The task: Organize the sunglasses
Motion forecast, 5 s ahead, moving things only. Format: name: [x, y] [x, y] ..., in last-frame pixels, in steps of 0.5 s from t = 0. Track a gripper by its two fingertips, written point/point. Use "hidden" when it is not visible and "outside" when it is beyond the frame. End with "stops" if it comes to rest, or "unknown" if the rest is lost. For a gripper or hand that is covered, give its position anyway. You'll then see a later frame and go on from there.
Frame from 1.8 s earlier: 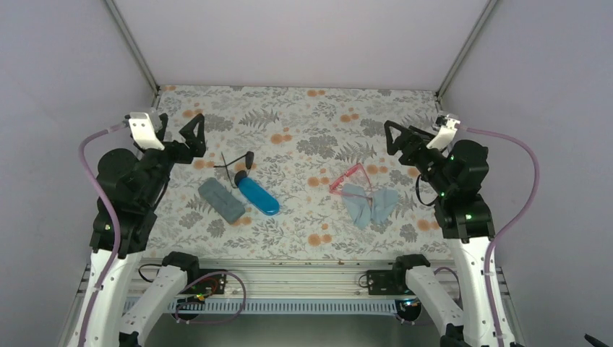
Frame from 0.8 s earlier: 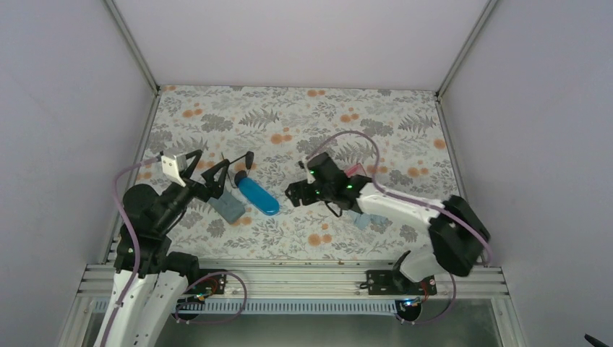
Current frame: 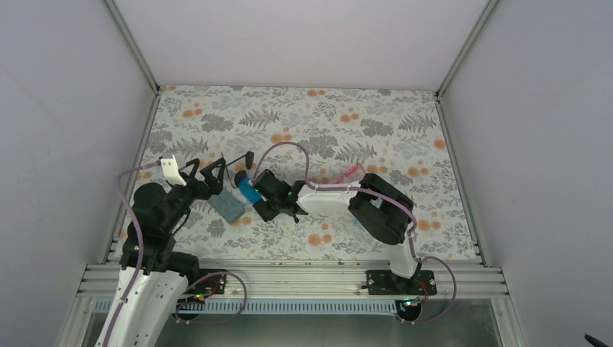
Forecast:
blue glasses case: [258, 196] [264, 172] [271, 149] [265, 151] [262, 154] [261, 156] [262, 157] [264, 155] [270, 155] [285, 161] [288, 167]
robot's left gripper: [198, 160]/[223, 160] [207, 163]/[230, 160] [246, 160]/[254, 158] [256, 155]/[257, 159] [259, 156]/[259, 157] [259, 156]/[259, 157] [258, 159]/[260, 160] [257, 159]/[260, 157] [254, 159]/[261, 156] [239, 170]/[254, 164] [265, 158]/[272, 156]
robot's right gripper: [258, 210]/[273, 198] [265, 203]/[278, 195] [271, 161]/[278, 158] [266, 165]/[269, 163] [262, 171]/[265, 169] [261, 171]/[265, 169] [271, 166]/[282, 159] [278, 164]/[287, 158] [288, 161]/[289, 160] [301, 163]/[302, 162] [303, 173]/[305, 172]

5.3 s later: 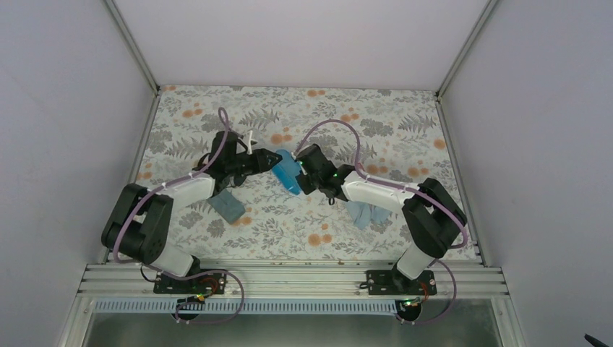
blue glasses case: [286, 172] [284, 181] [283, 183] [281, 181] [281, 182] [279, 183] [275, 180] stops
robot's left gripper: [276, 160]/[281, 158] [269, 184]/[275, 182] [271, 183]/[276, 182] [272, 184]/[278, 182] [273, 185]/[280, 183] [275, 189]/[282, 187] [274, 181]/[281, 179] [279, 195]/[287, 195] [279, 194]/[287, 196] [280, 185]/[286, 188] [283, 188]/[294, 194]
robot's right gripper: [304, 173]/[306, 172] [304, 177]/[305, 176] [302, 180]/[306, 178] [291, 174]/[308, 168] [292, 196]/[305, 192] [289, 217]/[295, 215] [288, 210]/[294, 208] [300, 192]/[309, 191] [307, 194]/[317, 194] stops

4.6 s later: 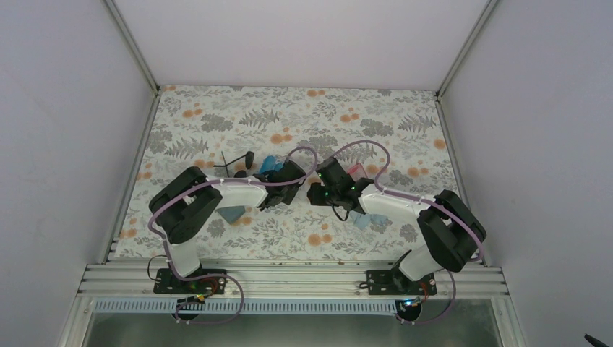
light blue cleaning cloth: [356, 205] [356, 205] [356, 205] [356, 205] [354, 209] [338, 217] [328, 222] [320, 225] stops
robot's left gripper: [282, 184]/[288, 187] [283, 189]/[295, 196] [279, 187]/[294, 191] [290, 190]/[303, 193] [298, 198]/[309, 200] [291, 200]/[302, 201] [288, 205]/[300, 205] [312, 210]/[317, 211] [304, 227]/[309, 228] [288, 232]/[294, 234] [315, 224]/[320, 225]
robot's right gripper: [308, 194]/[318, 194] [309, 191]/[319, 192] [312, 189]/[323, 190] [339, 190]/[349, 192] [348, 209]/[353, 209] [327, 218]/[328, 218] [314, 214]/[324, 215] [328, 216]/[329, 216] stops

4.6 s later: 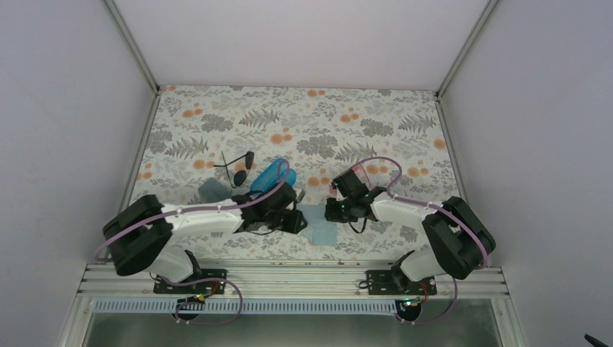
robot's left gripper: [301, 223]/[306, 225] [312, 226]/[317, 228] [296, 239]/[300, 240] [290, 226]/[295, 227] [304, 219]/[307, 219] [298, 221]/[302, 221] [293, 209]/[305, 210] [292, 203]/[303, 204] [295, 205]/[303, 205] [299, 205]/[301, 205] [297, 199]/[298, 199]
robot's right gripper: [327, 215]/[328, 215] [326, 213]/[327, 213] [326, 213]/[327, 213] [328, 210]/[332, 211] [332, 225]/[333, 225] [333, 236]/[334, 236] [335, 219]/[344, 220] [334, 210]/[344, 210] [335, 207]/[339, 207] [336, 205]/[337, 205] [330, 195]/[331, 195]

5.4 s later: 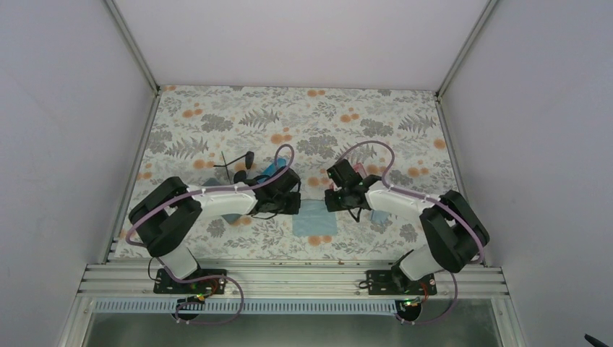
robot's left gripper: [296, 205]/[297, 205] [296, 213]/[296, 213] [294, 217]/[294, 217] [295, 219]/[296, 219] [294, 223]/[299, 224] [287, 230]/[296, 232] [304, 219]/[306, 219] [298, 220]/[300, 220] [292, 220]/[300, 220] [287, 230]/[297, 229] [295, 230]/[298, 230]
robot's right gripper: [331, 202]/[333, 202] [336, 207]/[337, 207] [333, 213]/[334, 213] [335, 213]/[337, 213] [332, 219]/[333, 219] [327, 224]/[336, 225] [316, 218]/[317, 218] [318, 215]/[324, 215] [335, 208]/[347, 209] [331, 222]/[341, 222] [332, 224]/[334, 224]

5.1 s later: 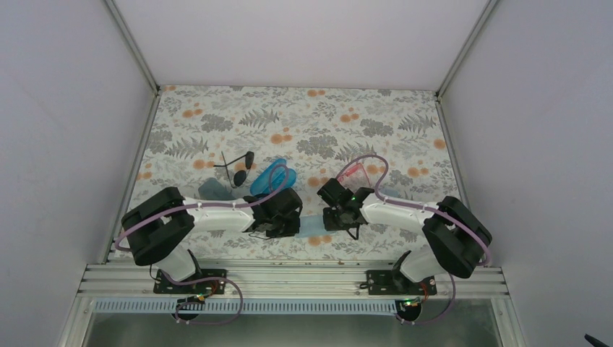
light blue cleaning cloth: [313, 226] [305, 207] [283, 189] [277, 184] stops
robot's left gripper: [296, 230]/[296, 230] [292, 213]/[292, 212] [272, 194]/[272, 194] [264, 192]/[265, 191] [266, 194]/[266, 194] [265, 200]/[267, 199] [264, 198]/[270, 196] [266, 193]/[269, 192] [266, 196]/[270, 195] [267, 194]/[272, 193] [264, 174]/[277, 171]
robot's right gripper: [332, 224]/[333, 224] [318, 201]/[319, 201] [296, 178]/[297, 177] [289, 170]/[290, 170] [291, 173]/[292, 173] [291, 173]/[293, 173] [292, 167]/[300, 164] [298, 168]/[304, 167] [307, 168]/[313, 168] [327, 159]/[335, 160] [362, 169]/[378, 173]

